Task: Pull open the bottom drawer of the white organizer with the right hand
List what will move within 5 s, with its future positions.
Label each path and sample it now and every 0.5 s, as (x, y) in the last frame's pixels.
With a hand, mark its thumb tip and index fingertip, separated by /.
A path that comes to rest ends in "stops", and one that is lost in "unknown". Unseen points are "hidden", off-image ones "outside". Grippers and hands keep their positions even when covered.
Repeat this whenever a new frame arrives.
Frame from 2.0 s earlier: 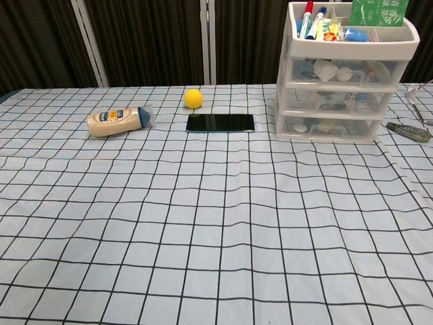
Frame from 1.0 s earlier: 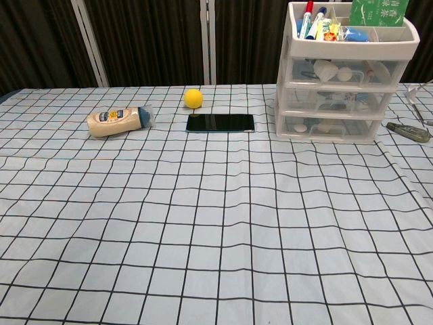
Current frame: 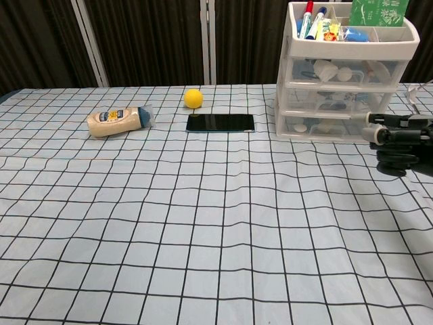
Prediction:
clear plastic drawer: (332, 99) (332, 99) (332, 99) (332, 99) (332, 99) (332, 99) (330, 99) (327, 101) (324, 107) (322, 119) (322, 120)
small white bottle: (312, 97) (312, 97) (312, 97) (312, 97) (312, 97) (311, 97) (309, 98) (306, 99) (303, 102) (301, 111) (301, 111)
right robot hand: (351, 118)/(363, 133) (330, 111)/(336, 122) (322, 116)/(317, 127) (325, 110)/(317, 122) (323, 110)/(317, 121) (318, 108)/(313, 118) (313, 110)/(310, 119) (308, 113)/(308, 121) (301, 119)/(305, 128) (296, 133)/(307, 144) (296, 134)/(307, 147)

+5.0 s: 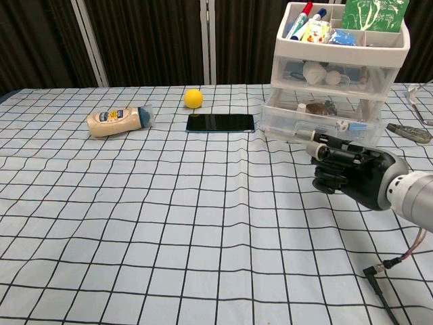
clear plastic drawer: (322, 120) (322, 120) (322, 120) (322, 120) (322, 122) (323, 126) (326, 131) (327, 135) stops
small white bottle: (301, 111) (301, 111) (301, 111) (301, 111) (301, 113) (300, 119) (301, 125) stops
right robot hand: (296, 134)/(307, 147) (306, 144)/(295, 108) (324, 133)/(314, 97) (320, 134)/(312, 105) (319, 135)/(312, 117) (320, 134)/(313, 124) (320, 134)/(315, 131) (319, 135)/(313, 134) (317, 134)/(306, 111) (317, 111)/(295, 74) (320, 100)/(285, 60)

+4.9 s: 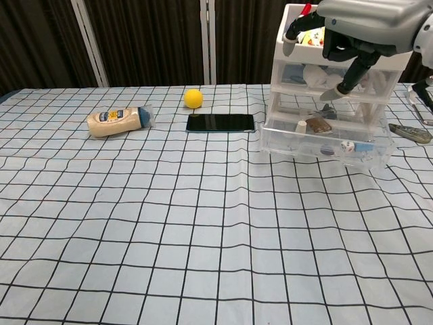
right robot hand: (321, 97)/(286, 55) (315, 110)/(280, 83) (316, 116)/(286, 97) (321, 116)/(292, 98) (321, 121)/(297, 106) (316, 127)/(293, 110) (313, 131)/(290, 118) (313, 132)/(293, 121) (309, 131)/(293, 121) (307, 131)/(294, 124) (306, 132)/(296, 127)

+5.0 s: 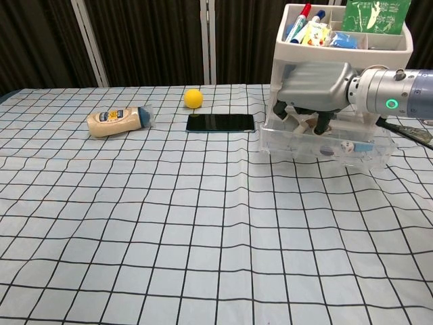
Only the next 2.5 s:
small white bottle: (300, 129) (299, 118) (332, 87) (395, 58) hidden hidden
right robot hand: (306, 132)/(296, 127) (304, 122)/(295, 113) (336, 95)/(329, 81) (395, 69)/(392, 51) outside outside

